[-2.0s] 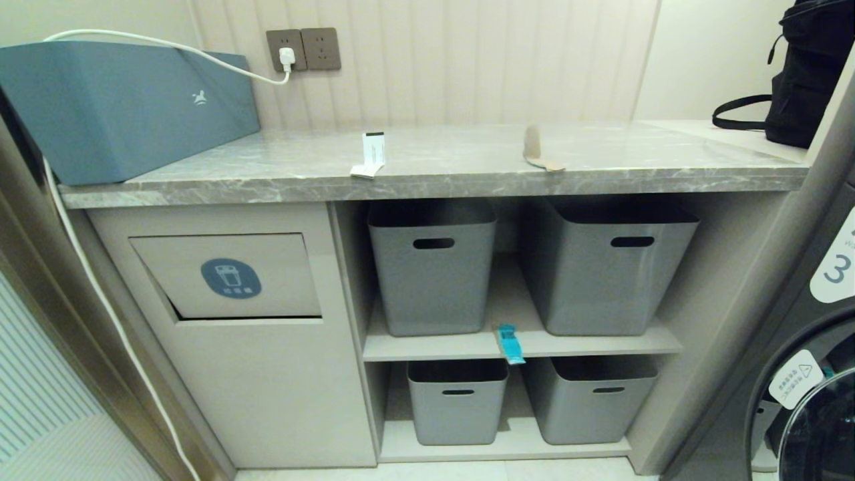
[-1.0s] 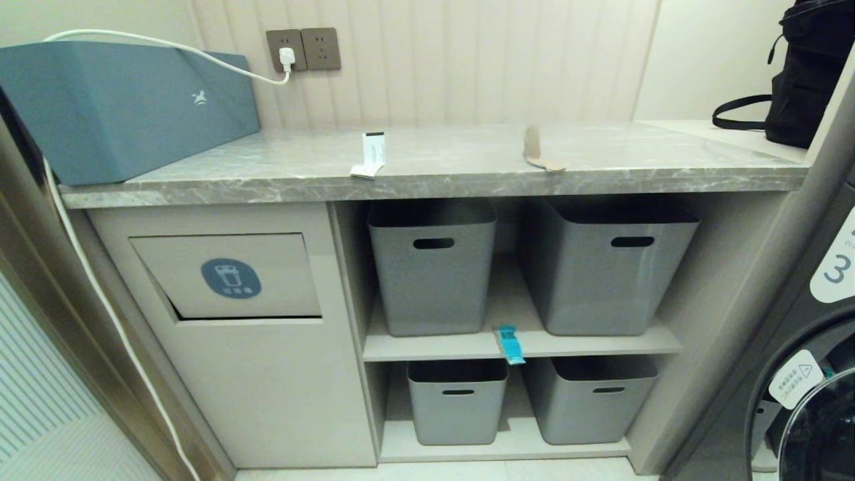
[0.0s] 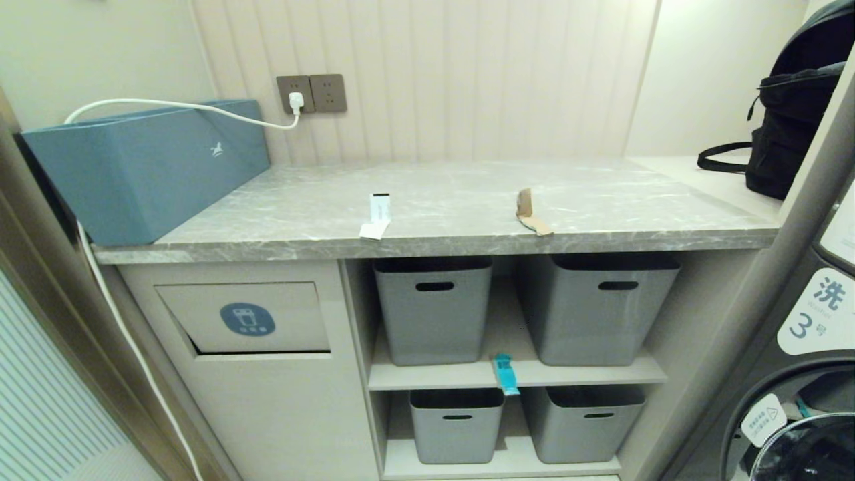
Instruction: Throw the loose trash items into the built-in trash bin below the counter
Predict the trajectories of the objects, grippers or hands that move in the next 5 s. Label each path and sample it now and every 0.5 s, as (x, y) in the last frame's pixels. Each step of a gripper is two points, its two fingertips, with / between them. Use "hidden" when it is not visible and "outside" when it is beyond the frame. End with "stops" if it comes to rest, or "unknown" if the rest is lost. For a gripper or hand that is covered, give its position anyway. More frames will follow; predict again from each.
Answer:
brown cardboard scrap: (530, 215) (525, 254) (520, 290) (518, 312) (525, 337) stops
white paper wrapper: (377, 216) (381, 255) (385, 291) (387, 313) (382, 337) stops
trash bin flap with blue label: (246, 318) (257, 345) (266, 370) (271, 385) (256, 412) stops
robot's right gripper: outside outside outside outside outside outside outside (623, 225)/(624, 224) (553, 237)/(555, 234) (539, 275)/(551, 260) (534, 309)/(548, 284)

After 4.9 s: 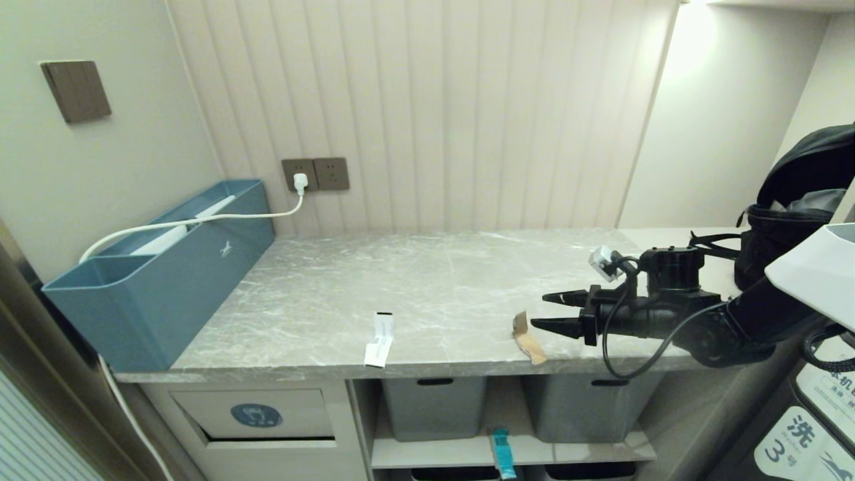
brown cardboard scrap: (526, 339) (526, 339) (526, 339) (525, 340) (520, 341) (511, 302) (472, 244) (461, 213) (463, 191) (464, 178) (444, 185)
robot's left gripper: outside outside outside outside outside outside (140, 212)/(142, 211) (384, 168)/(396, 129) (429, 212)/(445, 152) (434, 212)/(452, 146) (434, 209)/(452, 141)
robot's right gripper: (534, 307)/(548, 283) (523, 315)/(539, 289) (511, 311)/(529, 285) (508, 314)/(522, 291) (515, 306)/(516, 305) (508, 273)/(509, 273) (471, 201)/(472, 201) (466, 176)/(467, 176) (469, 150)/(470, 151) (472, 136)/(473, 136) (448, 138)/(450, 138)

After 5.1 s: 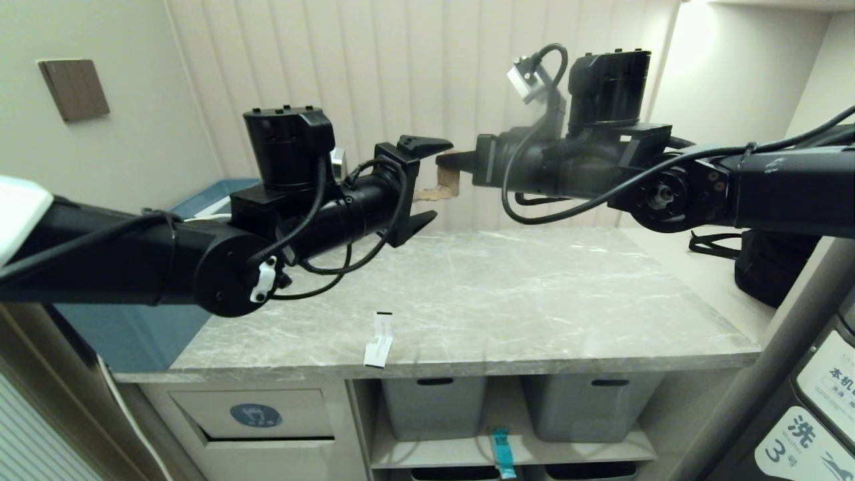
brown cardboard scrap: (441, 186) (440, 183) (444, 183) (443, 183) (443, 183) (431, 187) (376, 206) (320, 229) (250, 311) (180, 393) (171, 427)
robot's left gripper: (434, 209)/(452, 141) (432, 207)/(450, 137) (430, 210)/(449, 139) (435, 199)/(445, 163) (440, 183)/(440, 182) (425, 187)/(425, 185) (363, 195)/(364, 194) (301, 229)/(302, 228) (200, 321)/(202, 321) (136, 415)/(139, 416) (154, 431)/(156, 431)
robot's right gripper: (445, 138)/(447, 138) (444, 135)/(446, 135) (450, 136)/(452, 136) (451, 137)/(453, 137) (449, 136)/(455, 137) (445, 127)/(474, 135) (512, 144)/(516, 145) (644, 194)/(646, 194) (777, 370)/(780, 369) (851, 462)/(854, 461) outside

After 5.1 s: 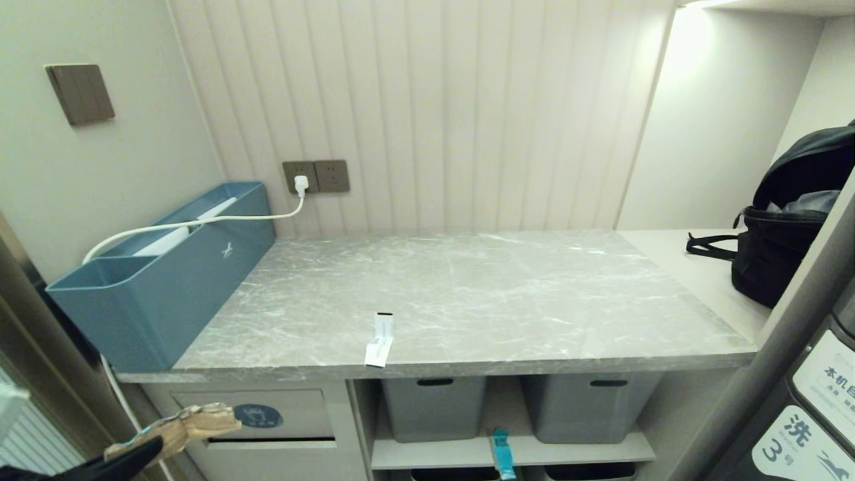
brown cardboard scrap: (176, 429) (178, 429) (146, 363) (151, 370) (153, 385) (155, 402) (159, 407) (169, 373) (180, 342) (197, 335) (213, 327)
white paper wrapper: (381, 339) (381, 339) (381, 339) (380, 335) (376, 309) (372, 272) (368, 235) (363, 201) (359, 171) stops
trash bin flap with blue label: (254, 414) (254, 414) (254, 414) (253, 411) (244, 394) (232, 368) (220, 344) (210, 322) (202, 303) (205, 298) (208, 294)
robot's left gripper: (158, 430)/(160, 430) (161, 437)/(163, 436) (127, 371)/(129, 370) (129, 376)/(131, 375) (130, 390)/(132, 389) (132, 413)/(134, 412) (131, 425)/(133, 424) (134, 402)/(136, 401) (166, 346)/(167, 345) (204, 341)/(206, 340) (222, 325)/(223, 325)

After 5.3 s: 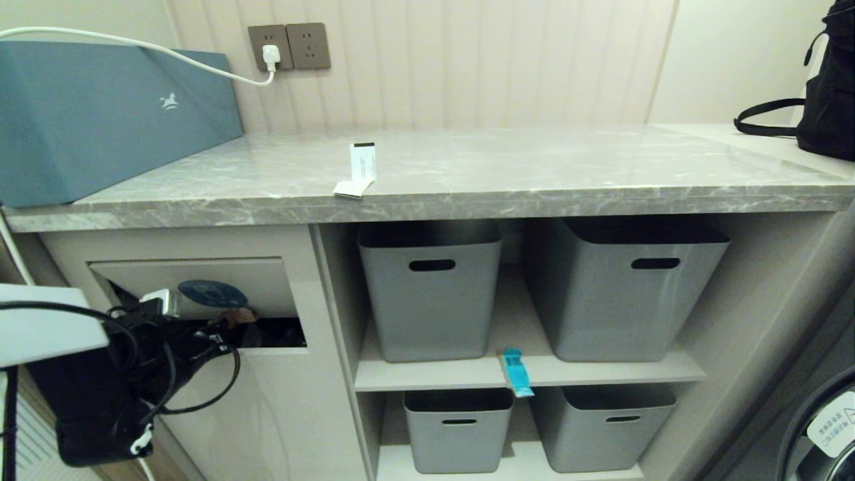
trash bin flap with blue label: (210, 291) (211, 291) (206, 297) (198, 307) stops
robot's left gripper: (226, 320)/(228, 320) (228, 316)/(233, 315) (215, 318)/(247, 310) (183, 341)/(228, 328) (120, 316)/(122, 315) outside outside (278, 26)/(293, 19) (333, 113)/(384, 111) (323, 134)/(380, 136) (337, 142)/(394, 146)

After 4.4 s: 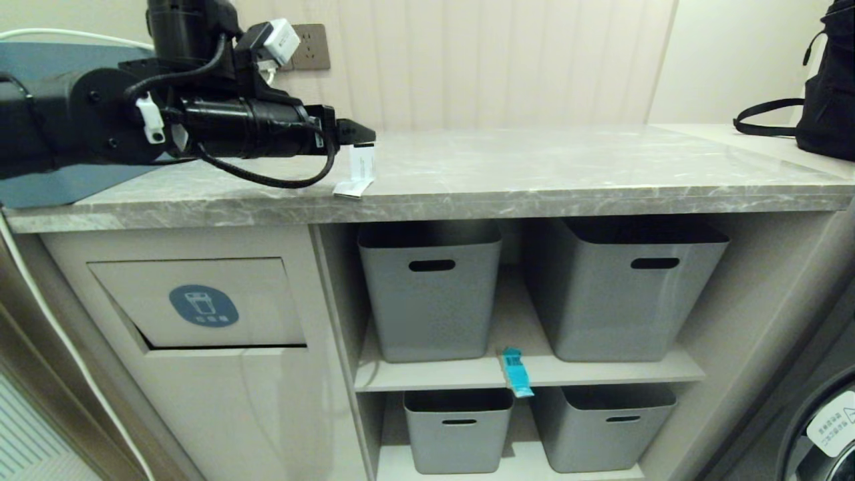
white paper wrapper: (359, 171) (359, 171) (359, 171) (359, 171) (358, 172) (349, 161) (282, 118) (140, 200) (116, 298) (173, 304) (233, 307)
robot's left gripper: (322, 131)/(379, 133) (335, 140)/(393, 144) (338, 151)/(396, 155) (341, 152)/(400, 157) (358, 153)/(377, 155) (364, 149)/(366, 149) (291, 96)/(293, 96) (142, 188)/(144, 186) (104, 296)/(105, 294) (159, 327)/(160, 326) (230, 288)/(231, 288)

